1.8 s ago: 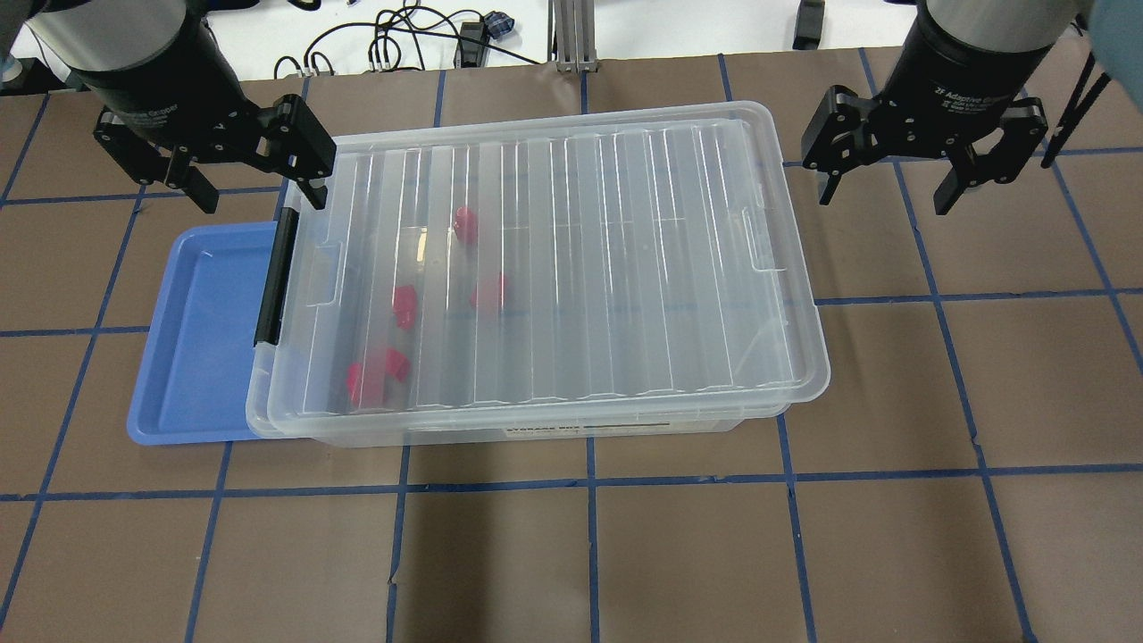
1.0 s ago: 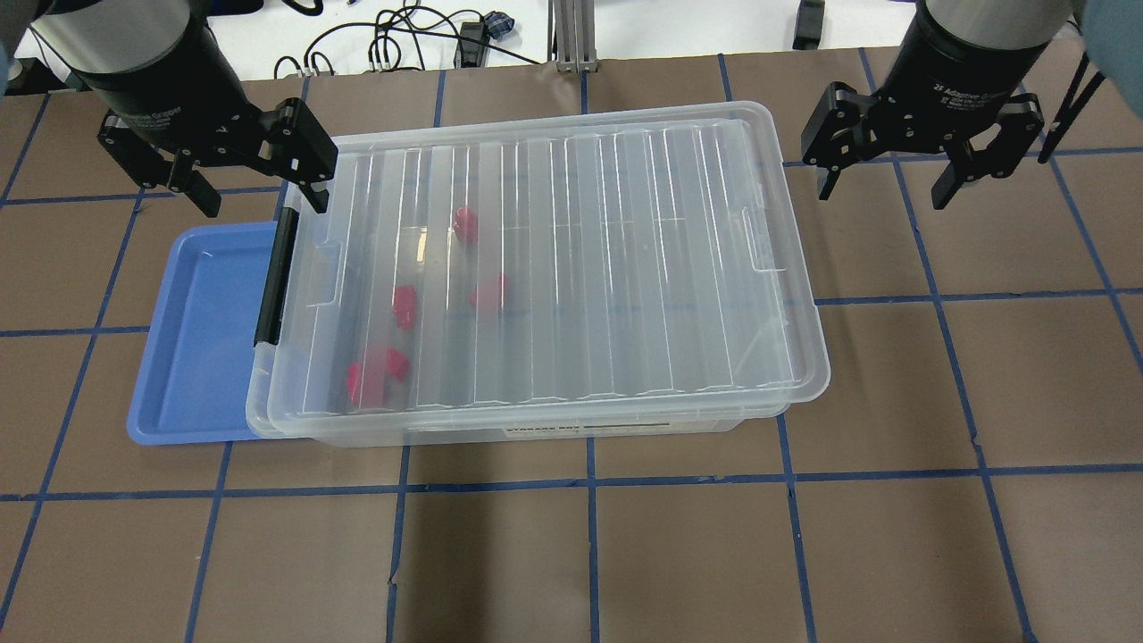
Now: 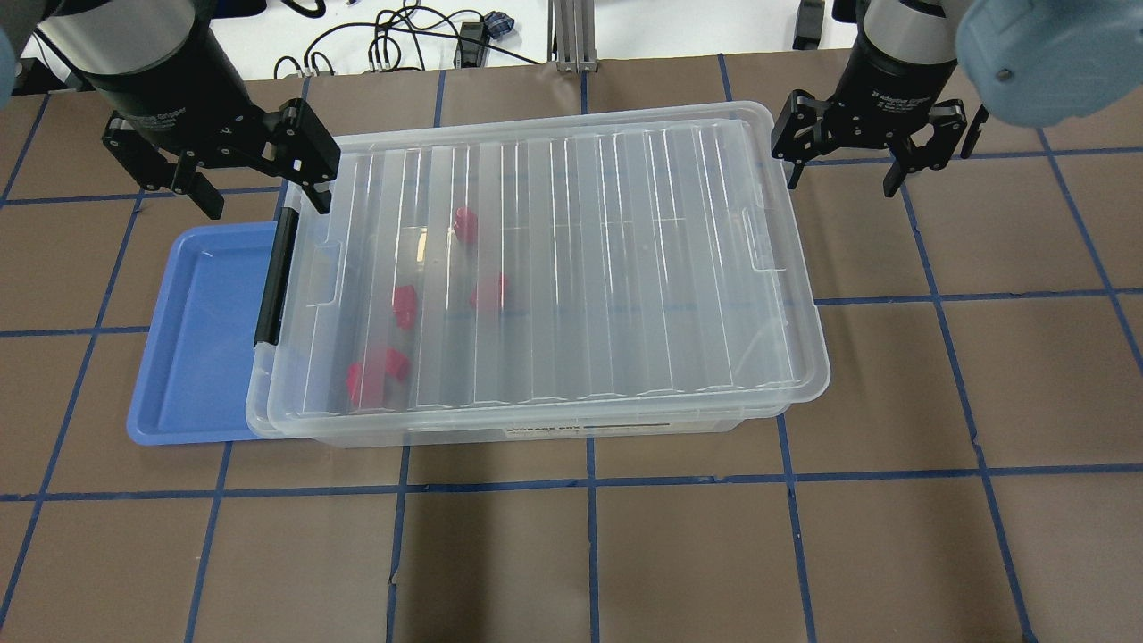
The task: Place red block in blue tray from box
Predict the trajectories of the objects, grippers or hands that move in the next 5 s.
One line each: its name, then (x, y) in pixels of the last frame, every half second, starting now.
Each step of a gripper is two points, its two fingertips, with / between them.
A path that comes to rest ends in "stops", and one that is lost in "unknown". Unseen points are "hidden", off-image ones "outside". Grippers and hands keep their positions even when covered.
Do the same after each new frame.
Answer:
clear plastic box lid: (541, 264) (541, 264) (541, 264) (542, 264) (545, 264) (551, 264) (582, 262) (624, 260) (662, 258) (691, 257) (707, 257)
robot's left gripper: (225, 211)/(324, 205) (227, 212)/(325, 206) (227, 212)/(326, 205) (227, 211)/(326, 205) (228, 210)/(326, 204) (230, 210)/(328, 203) (231, 211)/(329, 204) (231, 211)/(329, 204) (231, 212)/(329, 205) (231, 212)/(329, 206) (240, 181)/(335, 174)
robot's right gripper: (795, 184)/(883, 191) (778, 195)/(858, 203) (772, 209)/(850, 215) (781, 210)/(858, 219) (781, 215)/(857, 224) (781, 223)/(857, 231) (807, 217)/(883, 224) (853, 210)/(929, 218) (893, 210)/(970, 214) (926, 211)/(1004, 212) (942, 212)/(1018, 211)

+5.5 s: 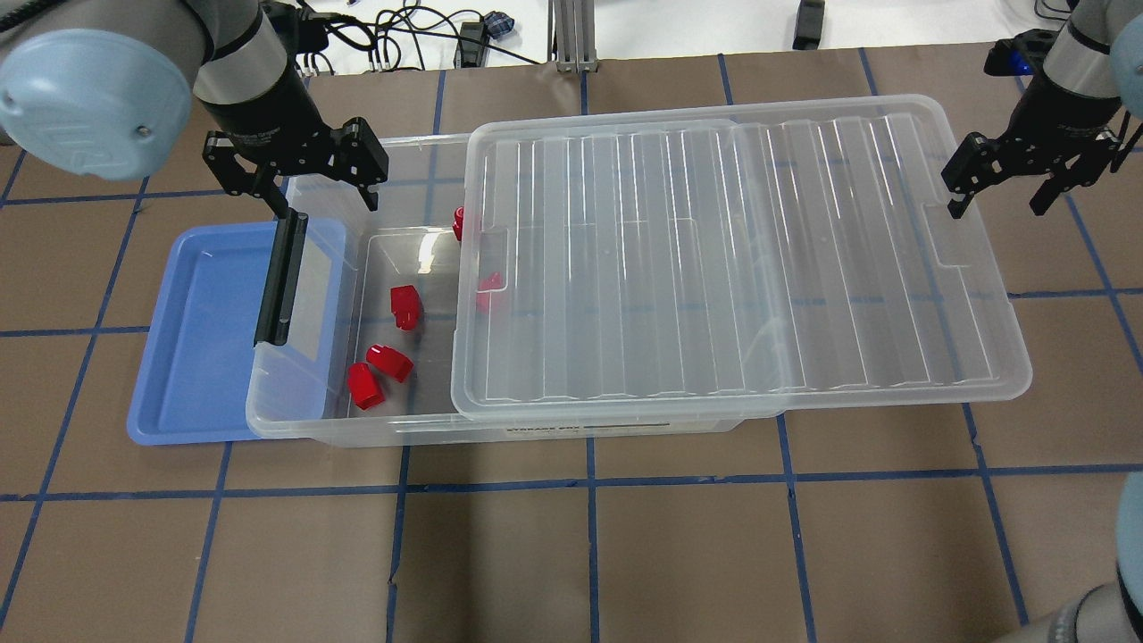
red block: (405, 307) (405, 307) (405, 307) (405, 307) (405, 307) (405, 307) (406, 307) (408, 304) (400, 294) (351, 272) (281, 248)
robot's left gripper: (289, 210)/(371, 202) (327, 223)/(399, 217) (352, 252)/(419, 246) (362, 268)/(426, 261) (370, 299)/(432, 290) (380, 313)/(433, 305) (395, 303)/(428, 298) (400, 295)/(422, 292) (394, 284)/(417, 280) (373, 269)/(398, 264) (278, 235)/(306, 233)
robot's right gripper: (956, 212)/(1032, 209) (962, 204)/(1040, 201) (998, 178)/(1092, 176) (1009, 183)/(1109, 183) (1010, 189)/(1109, 187) (1010, 190)/(1110, 188) (1011, 190)/(1110, 189) (1011, 191)/(1110, 189) (1005, 201)/(1103, 200) stops

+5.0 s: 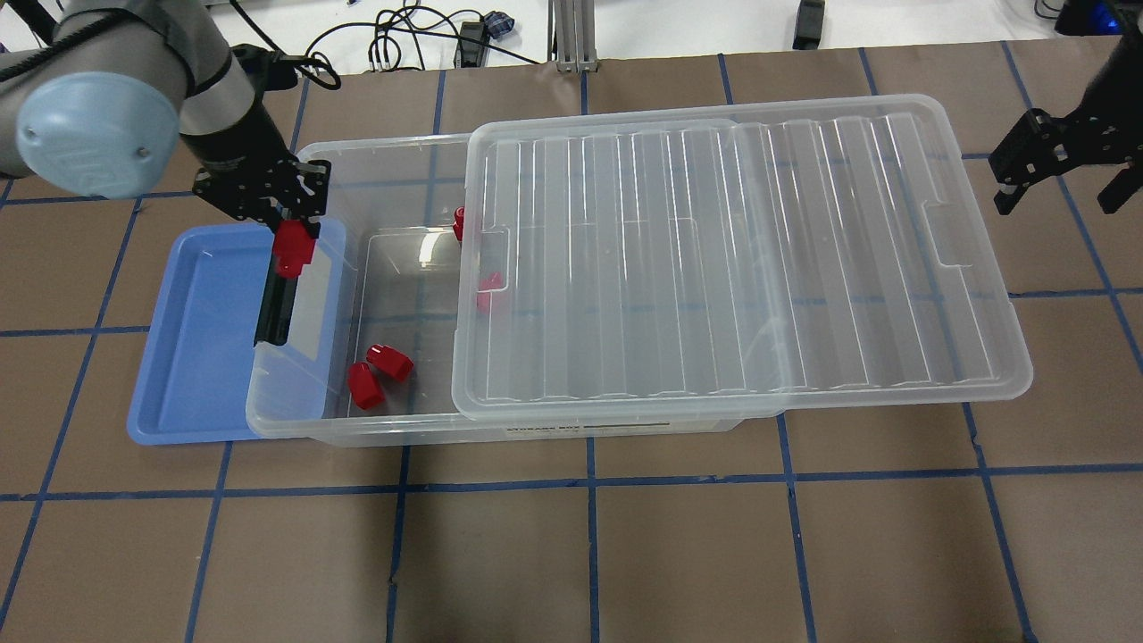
clear plastic box lid: (723, 257) (723, 257) (723, 257) (723, 257) (723, 257) (723, 257) (715, 257) (707, 257) (665, 259) (617, 262) (570, 264)
red block: (293, 248) (186, 268) (209, 308) (226, 317) (236, 318) stops
robot's left gripper: (289, 236)/(317, 234) (180, 255)/(205, 253) (203, 295)/(225, 293) (227, 315)/(248, 314) (184, 296)/(237, 293) (124, 233)/(204, 228) (205, 206)/(299, 203) (243, 225)/(335, 223) stops
robot's right gripper: (1003, 207)/(1100, 206) (991, 202)/(1082, 202) (978, 195)/(1062, 194) (1004, 199)/(1088, 197) (1005, 207)/(1085, 205) (998, 215)/(1077, 212) (987, 223)/(1065, 220) (971, 227)/(1048, 223) (944, 227)/(1020, 223) (885, 224)/(962, 223) (821, 225)/(898, 227)

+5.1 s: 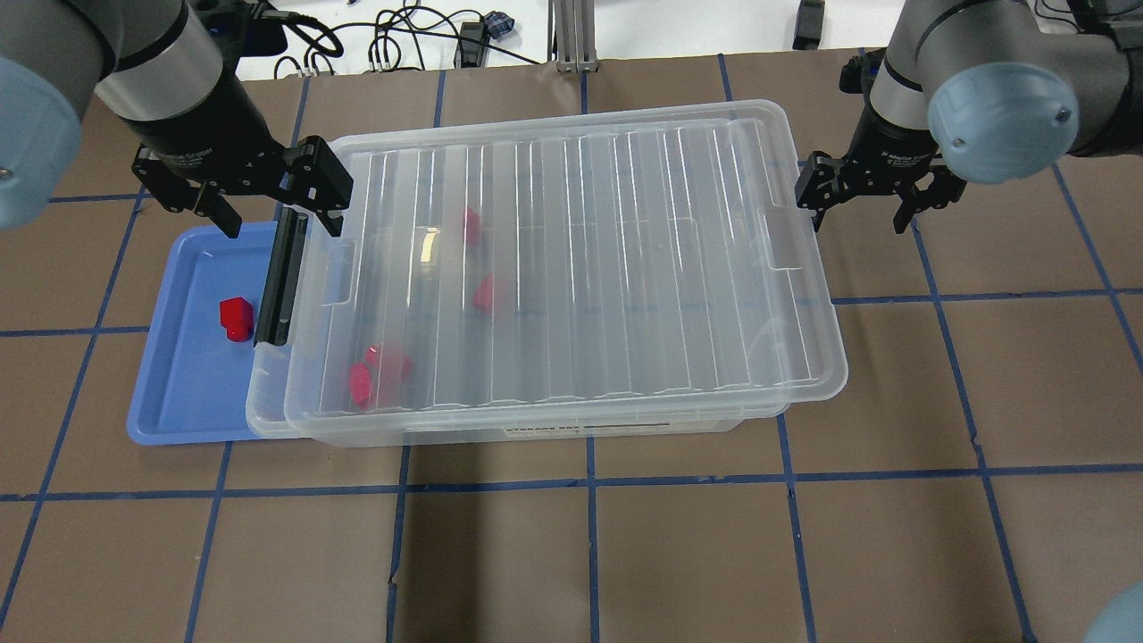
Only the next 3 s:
clear plastic box lid: (561, 264) (551, 265) (541, 266) stops
robot's right gripper: (817, 225)/(894, 227) (799, 227)/(876, 228) (798, 213)/(876, 212) (826, 179)/(922, 181) (811, 205)/(913, 210) (803, 212)/(904, 218) (804, 211)/(905, 216)

